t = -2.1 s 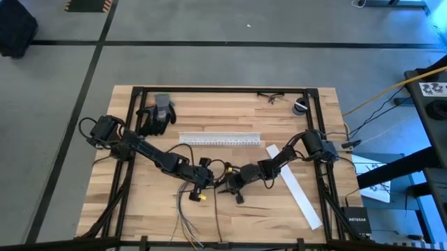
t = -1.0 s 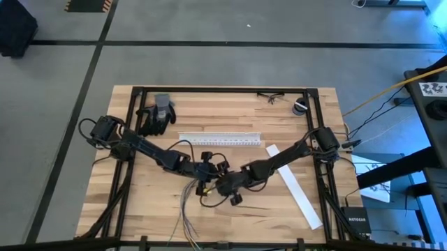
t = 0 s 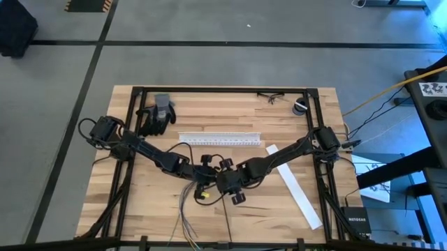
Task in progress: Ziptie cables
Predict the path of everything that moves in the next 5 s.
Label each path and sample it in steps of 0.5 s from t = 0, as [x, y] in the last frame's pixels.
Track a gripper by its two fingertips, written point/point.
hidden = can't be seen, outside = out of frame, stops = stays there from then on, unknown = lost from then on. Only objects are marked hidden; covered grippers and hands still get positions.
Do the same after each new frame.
robot's right gripper: [224, 186]/[222, 180] [227, 183]/[225, 177] [231, 176]/[229, 169] [222, 183]/[220, 176] [220, 184]/[219, 178] [228, 181]/[226, 174] [218, 187]/[216, 181] [224, 182]/[222, 175] [233, 182]/[232, 175] [230, 181]/[229, 179] [229, 183]/[229, 182]

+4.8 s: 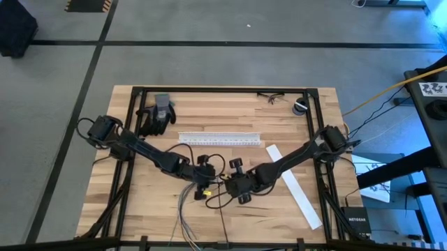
black zip tie: [221, 213] [221, 213] [219, 213] [219, 213] [218, 213] [218, 214] [217, 215] [213, 218] [209, 220] [206, 222] hidden
black zip tie: hidden [207, 193] [207, 193] hidden hidden hidden hidden hidden hidden [222, 203] [215, 203]
robot's left gripper: [216, 179]/[215, 182] [205, 181]/[205, 188] [203, 187]/[202, 193] [217, 186]/[216, 193] [214, 181]/[213, 188] [218, 179]/[217, 186] [224, 180]/[224, 186] [221, 182]/[221, 188] [217, 184]/[217, 190] [212, 181]/[211, 188] [195, 184]/[195, 190]
robot's right gripper: [230, 181]/[230, 180] [228, 183]/[228, 182] [227, 183]/[227, 183] [226, 184]/[226, 183] [226, 184]/[226, 183] [225, 184]/[225, 183] [226, 184]/[226, 183] [226, 185]/[226, 184] [223, 188]/[223, 188] [224, 185]/[224, 185] [230, 181]/[230, 180]

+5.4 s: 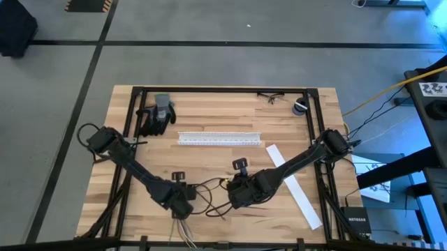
black zip tie: hidden hidden hidden hidden [210, 215] [218, 211] [221, 212] [221, 213] stops
black zip tie: [209, 203] [200, 209] [200, 197] hidden hidden hidden hidden hidden hidden hidden hidden
robot's left gripper: [186, 190]/[186, 196] [180, 197]/[180, 203] [198, 192]/[198, 199] [209, 208]/[208, 215] [211, 205]/[210, 212] [184, 191]/[185, 198] [181, 199]/[182, 206] [170, 222]/[172, 229] [169, 202]/[172, 208] [184, 190]/[187, 196] [194, 192]/[196, 198]
robot's right gripper: [235, 178]/[235, 178] [234, 179]/[234, 178] [228, 182]/[228, 182] [226, 182]/[226, 182] [228, 181]/[228, 181] [236, 181]/[236, 181] [247, 182]/[246, 174] [214, 198]/[212, 189] [207, 191]/[204, 182] [207, 194]/[205, 184] [209, 195]/[206, 185]

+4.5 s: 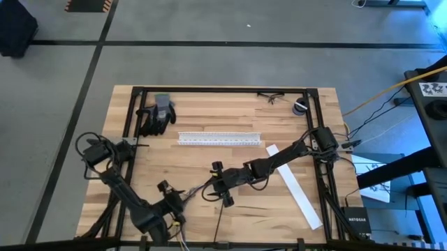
black zip tie: [221, 214] [219, 216] [214, 219] [212, 217] [214, 217] [213, 217] [217, 214] [227, 206] stops
robot's left gripper: [185, 191]/[188, 196] [194, 192]/[196, 198] [200, 190]/[200, 190] [204, 183]/[204, 183] [206, 183]/[206, 183] [206, 183]/[206, 183] [205, 185]/[205, 185] [198, 180]/[198, 180] [194, 184]/[196, 190] [178, 189]/[181, 197] [186, 183]/[189, 190]
robot's right gripper: [208, 194]/[205, 184] [209, 195]/[207, 186] [203, 199]/[201, 189] [201, 185]/[203, 178] [201, 184]/[203, 178] [202, 181]/[202, 180] [204, 180]/[204, 180] [206, 181]/[206, 181] [204, 188]/[205, 183] [219, 179]/[218, 171] [217, 180]/[215, 173]

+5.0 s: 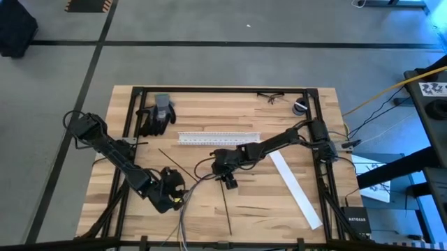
bundle of grey cables: [187, 198] [188, 185] [189, 173] [194, 157] [201, 144] stops
black zip tie: [226, 205] [225, 196] [224, 186] [230, 173] [244, 156] [251, 151] [253, 155] [252, 154] stops
black zip tie: [179, 166] hidden hidden hidden [227, 111] [228, 116] stops
robot's left gripper: [185, 183]/[188, 190] [191, 184]/[194, 190] [189, 180]/[189, 180] [205, 140]/[205, 140] [220, 136]/[220, 136] [220, 140]/[220, 140] [219, 136]/[217, 141] [196, 140]/[197, 147] [193, 149]/[195, 156] [195, 147]/[199, 155] [190, 148]/[190, 149]
robot's right gripper: [217, 180]/[215, 173] [217, 178]/[216, 174] [217, 169]/[217, 169] [235, 137]/[235, 137] [248, 132]/[248, 132] [247, 138]/[247, 137] [250, 141]/[249, 136] stops

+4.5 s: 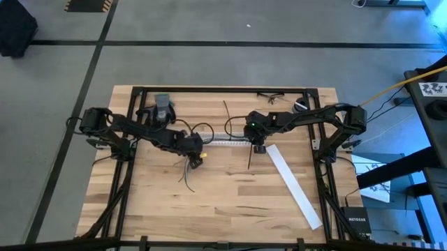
black zip tie: [251, 153] [250, 151] [250, 149] [249, 148] [249, 148] [248, 148] [248, 152] [253, 159] [257, 147] stops
robot's left gripper: [195, 147]/[199, 155] [190, 148]/[190, 149] [188, 136]/[188, 136] [183, 140]/[183, 147] [201, 136]/[200, 143] [217, 131]/[218, 138] [214, 133]/[214, 140] stops
robot's right gripper: [249, 142]/[249, 136] [249, 142]/[249, 136] [249, 142]/[249, 136] [250, 142]/[249, 137] [250, 142]/[250, 137] [249, 142]/[249, 136] [248, 142]/[248, 133] [251, 139]/[252, 130] [264, 139]/[265, 130] [275, 141]/[278, 132] [278, 156]/[283, 149]

